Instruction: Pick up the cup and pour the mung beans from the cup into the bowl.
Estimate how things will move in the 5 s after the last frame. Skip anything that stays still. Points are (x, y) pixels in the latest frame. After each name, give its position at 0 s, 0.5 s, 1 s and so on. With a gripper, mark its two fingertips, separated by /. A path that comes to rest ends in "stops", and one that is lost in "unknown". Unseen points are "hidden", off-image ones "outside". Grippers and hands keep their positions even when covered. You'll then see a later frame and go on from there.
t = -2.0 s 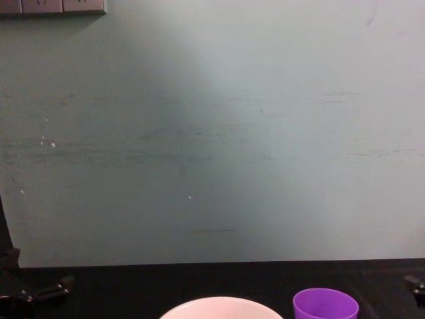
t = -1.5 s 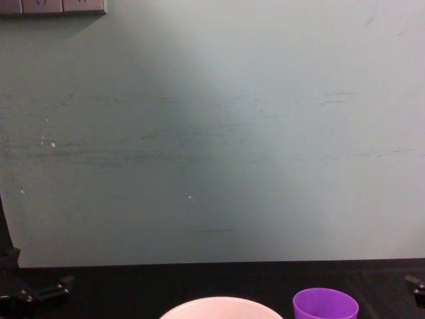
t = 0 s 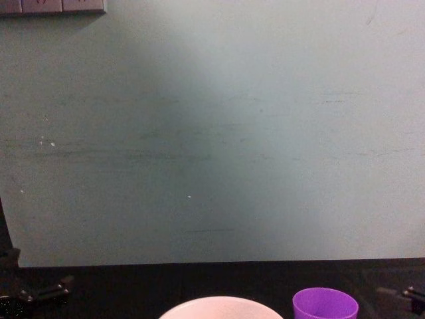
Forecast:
purple cup: (325, 311) (325, 311) (325, 311) (325, 311) (324, 311) (323, 311) (322, 311) (332, 300) (349, 261) (353, 209) (357, 167)
robot's right gripper: outside/(378, 299) outside/(365, 308) outside/(350, 304) outside/(333, 303) outside/(332, 301) outside/(332, 301) outside/(327, 305) outside/(334, 296) (335, 240)/(358, 224) (340, 164)/(364, 154) (341, 148)/(363, 139)

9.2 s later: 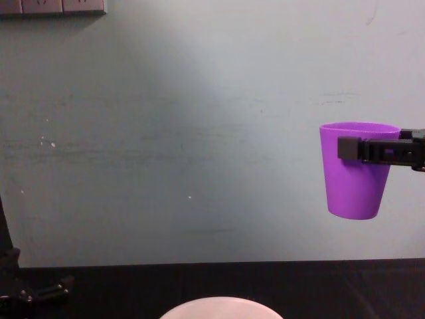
purple cup: (357, 169) (357, 169) (357, 169) (357, 169) (353, 174) (349, 180) (338, 195) (326, 214) (313, 232) (303, 246) (292, 261)
mung beans: hidden hidden hidden hidden hidden hidden hidden hidden (320, 243) (310, 254) (301, 266)
robot's right gripper: (341, 150)/(364, 141) (341, 150)/(364, 141) (341, 150)/(364, 141) (341, 150)/(364, 141) (341, 150)/(364, 141) (335, 167)/(358, 147) (311, 215)/(328, 176) (310, 272)/(313, 216) (306, 259)/(309, 206) (286, 249)/(289, 197) (286, 285)/(280, 228)

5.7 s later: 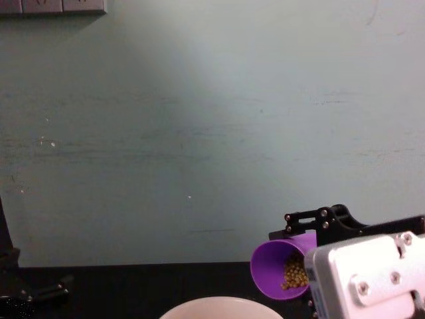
purple cup: (292, 265) (289, 269) (287, 273) (279, 267) (270, 260) (264, 254) (264, 247) (265, 237) (265, 219) (276, 213) (306, 201)
mung beans: (296, 272) (291, 280) (287, 285) (279, 280) (268, 275) (258, 276) (253, 284) (243, 300) hidden hidden hidden
robot's right gripper: (293, 291)/(278, 236) (294, 295)/(274, 242) (293, 298)/(272, 245) (284, 295)/(264, 243) (272, 286)/(251, 235) (269, 279)/(247, 230) (270, 273)/(246, 228) (272, 264)/(244, 222) (271, 247)/(240, 210) (278, 236)/(262, 186) (295, 221)/(306, 175)

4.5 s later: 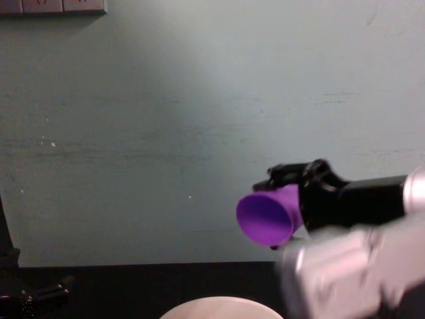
purple cup: (276, 213) (306, 201) (336, 188) (347, 219) (346, 227) (345, 243) (343, 275) (338, 298) (333, 306) (332, 308) (331, 309)
robot's right gripper: (278, 236)/(262, 186) (295, 221)/(306, 175) (326, 182)/(345, 154) (331, 213)/(350, 197) (330, 213)/(350, 197) (330, 229)/(350, 210) (327, 268)/(347, 246) (320, 305)/(341, 284) (319, 315)/(339, 293) outside/(336, 297) outside/(335, 299)

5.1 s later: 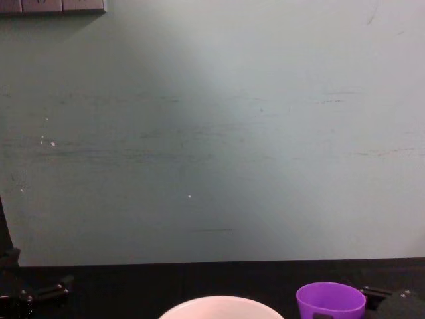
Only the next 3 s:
robot's right gripper: outside/(335, 299) outside/(340, 295) (331, 272)/(361, 245) (390, 237)/outside stops

